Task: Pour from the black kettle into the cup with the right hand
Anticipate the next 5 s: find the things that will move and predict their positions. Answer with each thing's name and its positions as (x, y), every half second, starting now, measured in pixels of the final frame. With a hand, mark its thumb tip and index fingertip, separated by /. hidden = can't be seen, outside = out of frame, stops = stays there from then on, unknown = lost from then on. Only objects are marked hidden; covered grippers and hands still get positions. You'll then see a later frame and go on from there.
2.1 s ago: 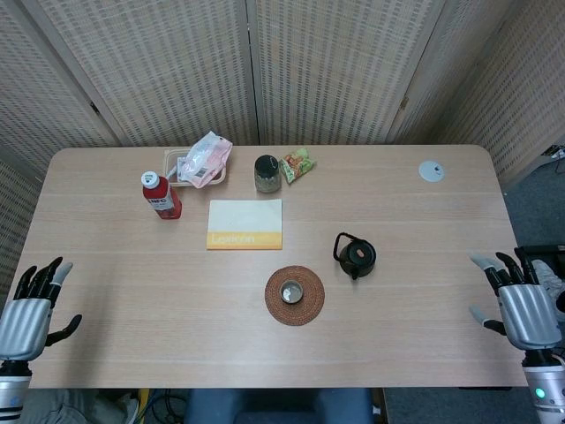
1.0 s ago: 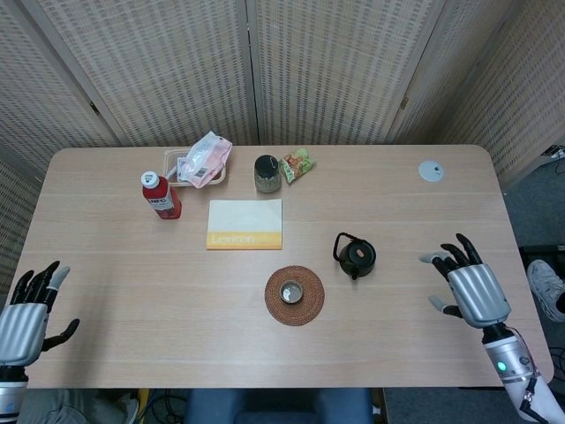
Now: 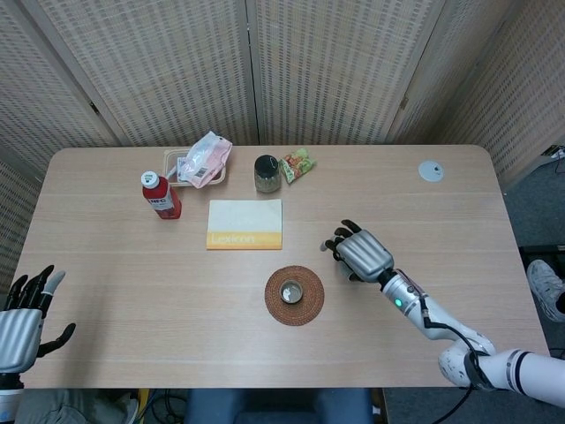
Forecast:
right robot hand: (342, 268)/(321, 248) (328, 257)/(311, 243) (327, 256)/(313, 246) (331, 255)/(318, 246) (336, 254)/(324, 245) (358, 259)/(344, 245) (382, 270)/(365, 246) (397, 268)/(378, 241) (404, 271)/(385, 242) (407, 273)/(389, 245) (404, 286)/(383, 257)

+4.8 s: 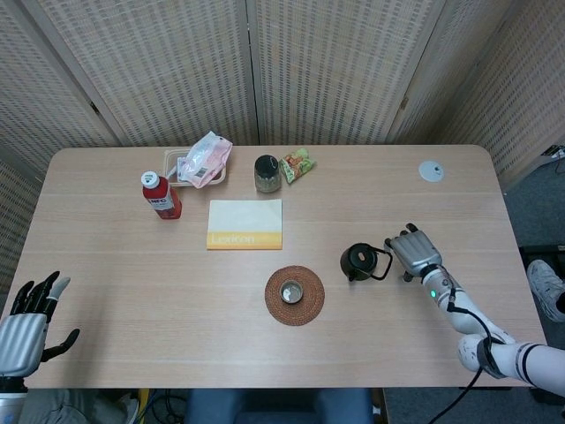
black kettle: (361, 261) (354, 269) (354, 269) (354, 269) (354, 269) (354, 269) (354, 269) (355, 272) stops
left robot hand: (78, 331)/(69, 278) (76, 331)/(68, 279) (74, 333)/(65, 280) (72, 335)/(63, 282) (70, 336)/(60, 283) stops
right robot hand: (406, 279)/(387, 250) (400, 297)/(379, 267) (394, 291)/(375, 260) (386, 306)/(365, 275) (376, 306)/(357, 276) (377, 308)/(358, 281) (377, 310)/(360, 284) (378, 311)/(362, 287) (381, 315)/(365, 289) (379, 314)/(366, 288) (369, 300)/(362, 282)

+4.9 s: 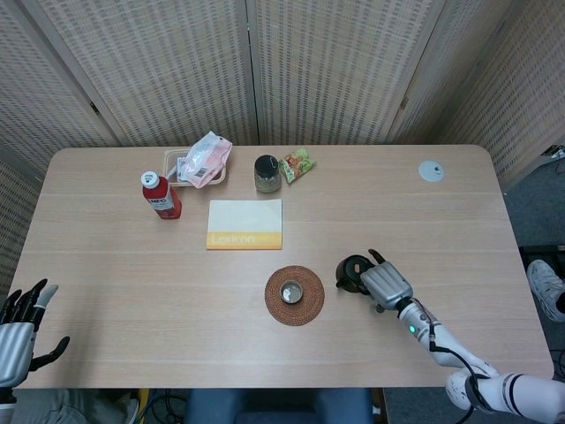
black kettle: (356, 274) (357, 274) (355, 272) (352, 268) (354, 266) (354, 267) (355, 268) (355, 266) (350, 268) (328, 269) (318, 268)
right robot hand: (372, 301)/(363, 284) (357, 297)/(358, 277) (344, 289)/(354, 268) (338, 276)/(353, 260) (341, 262)/(353, 257) (343, 258)/(352, 256) (343, 259)/(352, 257) (342, 260)/(350, 257) (335, 261)/(343, 258) (312, 267)/(318, 260) (301, 278)/(302, 266)

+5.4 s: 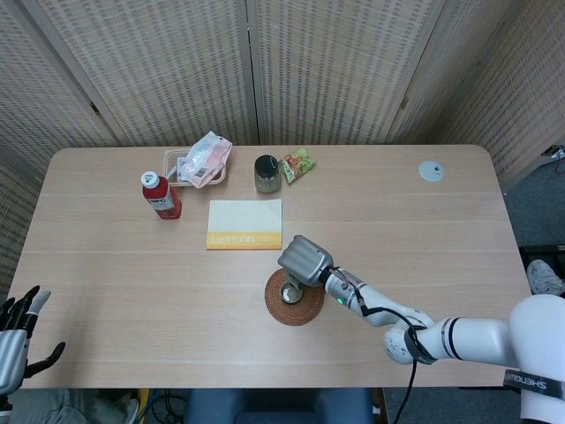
black kettle: (310, 267) (310, 263) (306, 259) (304, 255) (303, 252) (302, 253) (305, 258) (310, 265) (326, 262) (349, 254) (360, 252)
left robot hand: (64, 344)/(49, 291) (62, 346)/(47, 294) (60, 347)/(44, 296) (59, 349)/(42, 297) (58, 349)/(41, 298) (58, 349)/(41, 298) (60, 349)/(43, 298) (64, 348)/(49, 296) (70, 346)/(57, 294) (77, 344)/(66, 293) (79, 345)/(69, 293)
right robot hand: (292, 286)/(290, 271) (294, 289)/(289, 272) (293, 288)/(287, 271) (292, 287)/(286, 269) (290, 286)/(285, 269) (290, 288)/(285, 270) (292, 289)/(286, 272) (293, 289)/(288, 273) (309, 269)/(311, 259) (334, 247)/(342, 243) (346, 243)/(355, 241)

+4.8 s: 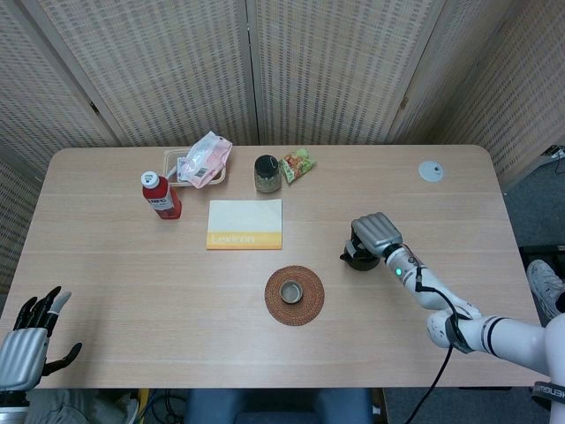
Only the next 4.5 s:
right robot hand: (348, 242)/(357, 240) (343, 244)/(353, 242) (343, 246)/(352, 243) (340, 254)/(353, 244) (338, 264)/(354, 245) (341, 268)/(355, 246) (345, 270)/(356, 247) (344, 269)/(350, 245) (357, 258)/(349, 213) (380, 250)/(366, 205)

